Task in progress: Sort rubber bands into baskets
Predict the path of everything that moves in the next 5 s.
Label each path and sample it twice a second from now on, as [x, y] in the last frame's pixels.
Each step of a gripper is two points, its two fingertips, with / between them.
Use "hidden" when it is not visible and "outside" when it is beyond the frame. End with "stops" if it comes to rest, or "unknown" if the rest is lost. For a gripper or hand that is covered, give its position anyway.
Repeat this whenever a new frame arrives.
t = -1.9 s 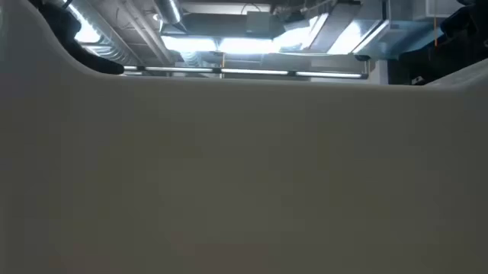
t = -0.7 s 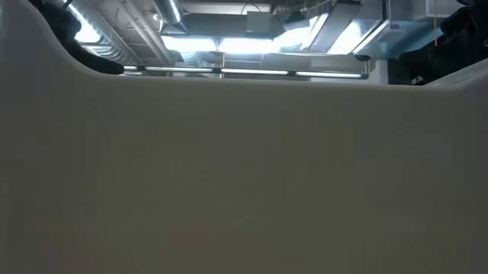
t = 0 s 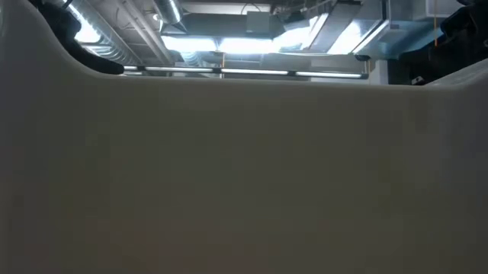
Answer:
robot's left gripper: [123, 68]/[123, 68] [123, 68]/[123, 68] [125, 69]/[125, 68] [126, 47]/[126, 47] [133, 32]/[133, 31] [147, 47]/[147, 47] [119, 89]/[119, 89] [81, 115]/[81, 115] [79, 134]/[79, 134] [68, 153]/[70, 154] [67, 165]/[70, 168]
robot's right gripper: [394, 55]/[394, 55] [394, 55]/[394, 55] [394, 55]/[394, 55] [387, 52]/[387, 52] [378, 33]/[378, 33] [356, 24]/[356, 24] outside [333, 5]/[333, 5] stops

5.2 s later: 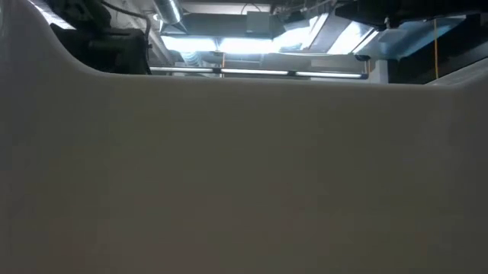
robot's left gripper: [66, 170]/[67, 173] [66, 172]/[67, 173] [94, 154]/[94, 154] [122, 112]/[123, 112] [151, 66]/[151, 65] [168, 47]/[169, 46] [174, 40]/[175, 39] [142, 69]/[143, 69] [150, 96]/[151, 96] [155, 105]/[157, 104] [153, 103]/[155, 99]

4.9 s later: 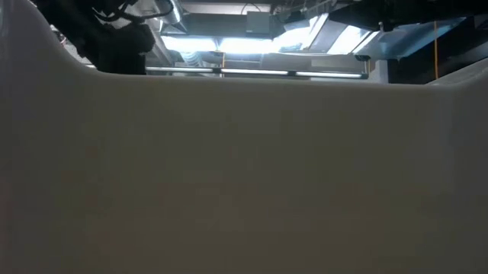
robot's left gripper: [155, 104]/[158, 100] [134, 126]/[132, 125] [126, 156]/[123, 159] [125, 162]/[122, 167] [128, 162]/[126, 165] [125, 168]/[124, 170] [133, 157]/[133, 158] [145, 108]/[145, 108] [135, 70]/[135, 70] [104, 69]/[104, 69] [80, 98]/[79, 97]

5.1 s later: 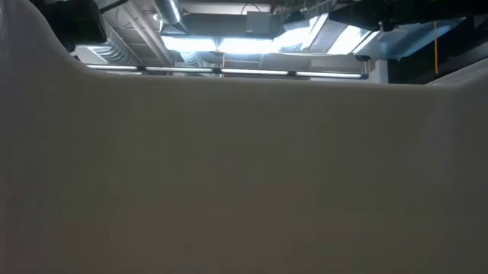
robot's left gripper: [79, 101]/[79, 101] [64, 142]/[64, 141] [56, 158]/[55, 158] [70, 154]/[60, 150] [108, 108]/[102, 97] [124, 104]/[127, 97] [131, 126]/[138, 123] [140, 157]/[146, 157] [141, 173]/[146, 175] [142, 171]/[143, 171] [163, 130]/[163, 130]

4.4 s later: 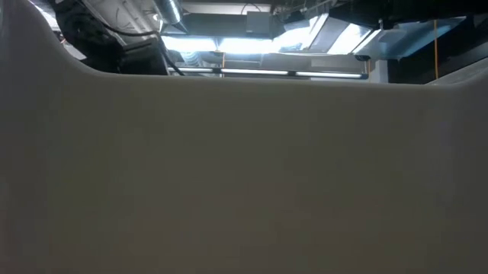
robot's left gripper: [144, 172]/[144, 173] [158, 137]/[158, 137] [195, 94]/[195, 94] [215, 80]/[215, 80] [215, 108]/[215, 108] [212, 129]/[215, 130] [216, 93]/[221, 92] [216, 57]/[217, 55] [201, 46]/[200, 43] stops
robot's right gripper: [326, 6]/[326, 6] [326, 6]/[326, 6] [326, 6]/[326, 6] [326, 6]/[326, 6] [326, 6]/[326, 6] [326, 8]/[326, 8] [327, 18]/[327, 18] [326, 31]/[326, 31] [330, 70]/[330, 70] [326, 114]/[326, 114] [334, 141]/[334, 141]

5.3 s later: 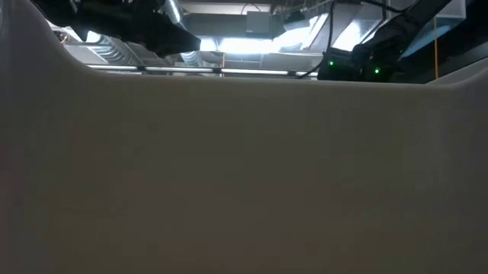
robot's right gripper: [336, 156]/[338, 156] [343, 169]/[346, 167] [342, 169]/[342, 169] [330, 120]/[330, 120] [322, 73]/[322, 74] [327, 78]/[327, 79] [325, 93]/[325, 94] [329, 133]/[329, 133] [351, 135]/[353, 137] [371, 159]/[372, 157] [367, 169]/[366, 166]

